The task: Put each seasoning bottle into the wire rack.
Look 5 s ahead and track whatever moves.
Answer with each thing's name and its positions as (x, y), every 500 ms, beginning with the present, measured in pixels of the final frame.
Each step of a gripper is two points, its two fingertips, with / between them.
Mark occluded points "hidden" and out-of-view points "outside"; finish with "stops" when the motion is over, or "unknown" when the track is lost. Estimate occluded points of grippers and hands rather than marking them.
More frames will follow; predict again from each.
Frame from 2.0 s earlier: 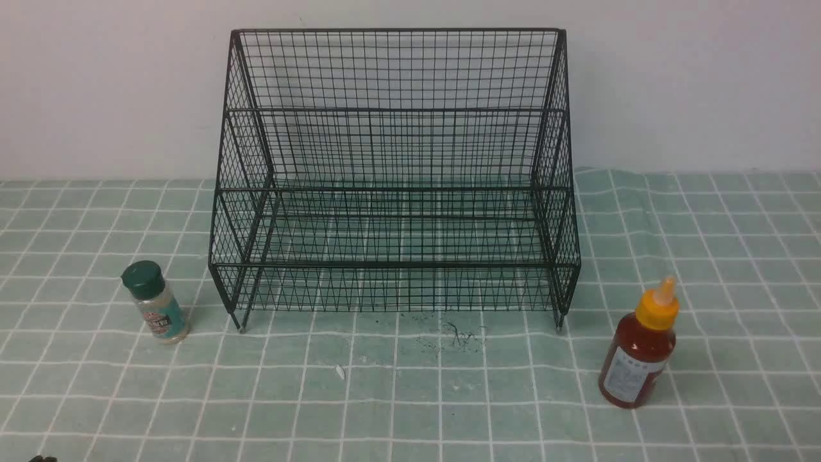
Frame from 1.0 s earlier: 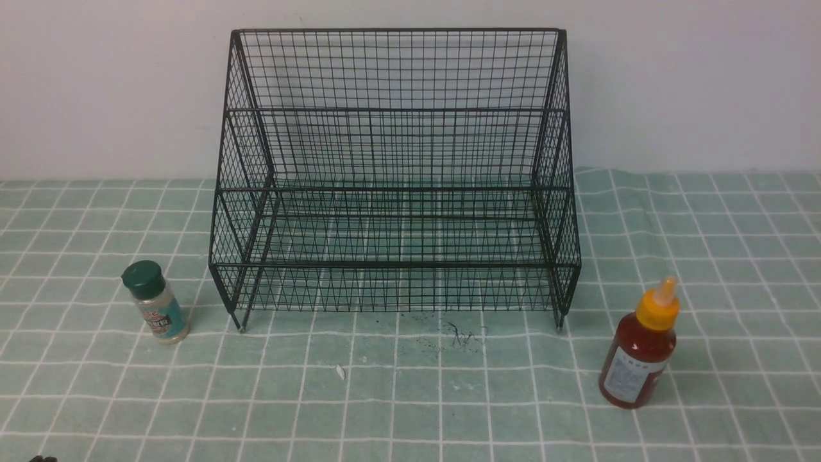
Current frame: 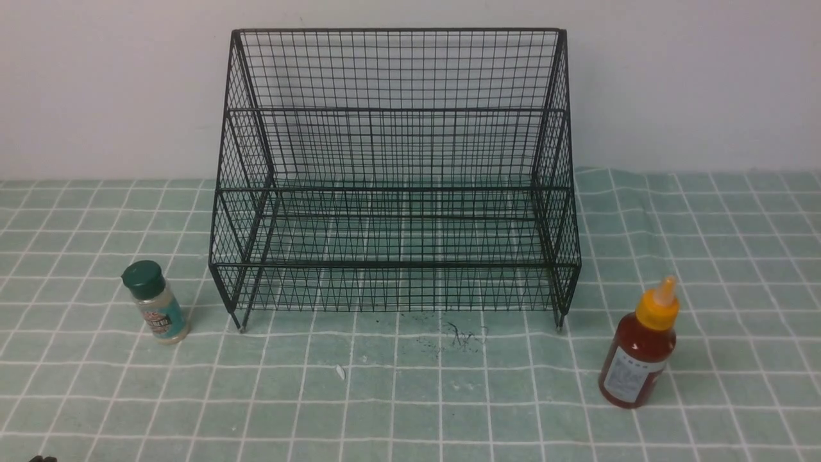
red sauce bottle with yellow cap: (640, 346) (640, 346) (622, 322) (591, 282) (541, 224) (517, 220) (511, 237) stops
robot's right gripper: outside (670, 235)/(718, 224) (634, 324)/(680, 311) (613, 266)/(645, 253) (517, 147)/(547, 134) (502, 204)/(529, 191) (481, 212)/(533, 192) outside outside outside outside

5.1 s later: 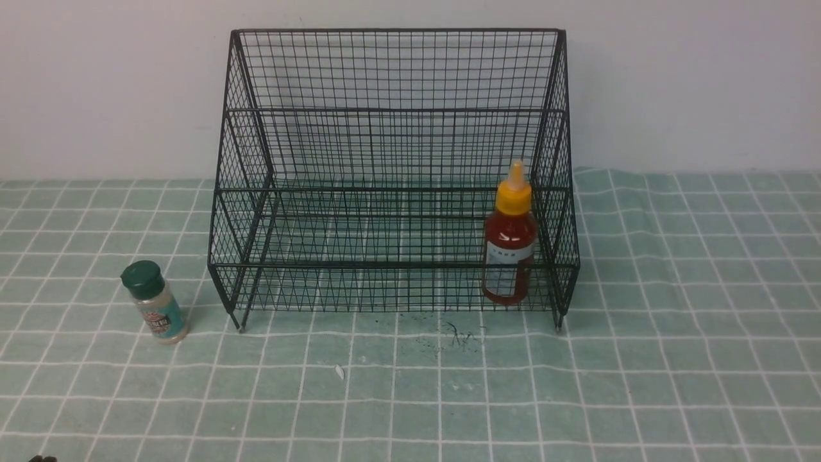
small shaker with green cap: (155, 302) (155, 302) (155, 302) (155, 302) (155, 302) (155, 302) (155, 302) (155, 302) (137, 281) (108, 248) (244, 159)
robot's left gripper: outside outside outside outside outside outside (68, 300)/(68, 300) (100, 233)/(129, 233) (122, 266)/(179, 266) (79, 214)/(119, 217) (215, 117)/(253, 122)

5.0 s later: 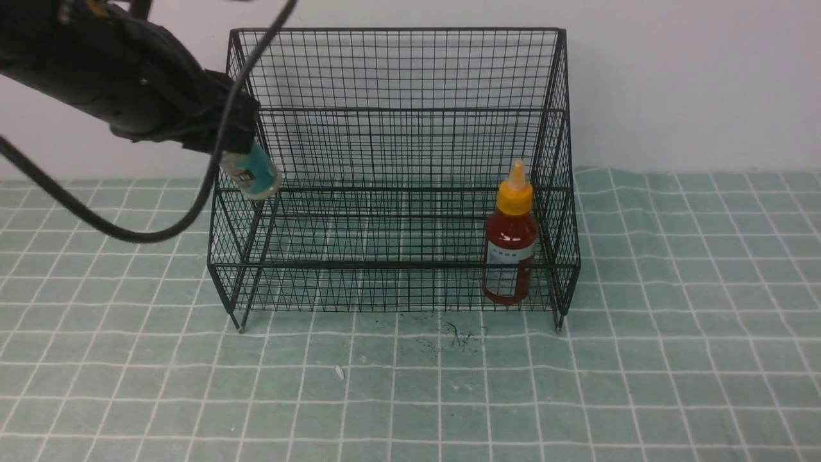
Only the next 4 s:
small shaker with green cap: (244, 159) (278, 225) (283, 248) stops
robot's left gripper: (215, 117)/(253, 122) (266, 199)/(298, 203) (265, 216)/(311, 222) (125, 17)/(126, 17) outside outside (40, 461)/(40, 461) outside outside

